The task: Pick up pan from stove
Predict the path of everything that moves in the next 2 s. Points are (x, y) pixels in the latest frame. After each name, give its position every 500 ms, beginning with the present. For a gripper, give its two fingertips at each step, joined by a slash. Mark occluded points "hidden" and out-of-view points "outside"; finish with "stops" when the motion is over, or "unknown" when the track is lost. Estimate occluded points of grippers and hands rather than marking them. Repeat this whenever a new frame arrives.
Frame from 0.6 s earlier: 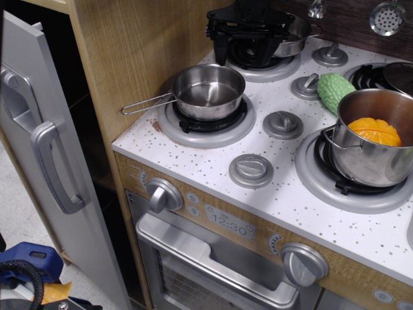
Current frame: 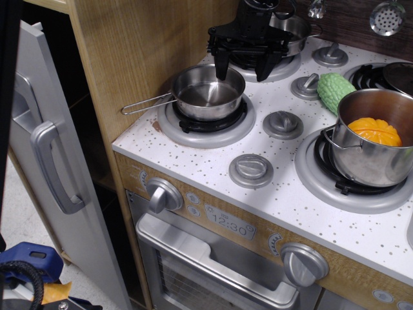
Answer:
small steel pan with wire handle: (206, 93) (206, 93) (206, 93) (205, 83) (204, 74)
black gripper: (221, 79)/(261, 81) (220, 87)/(259, 87) (223, 95)/(250, 95) (229, 87)/(248, 88) (235, 79)/(246, 80)

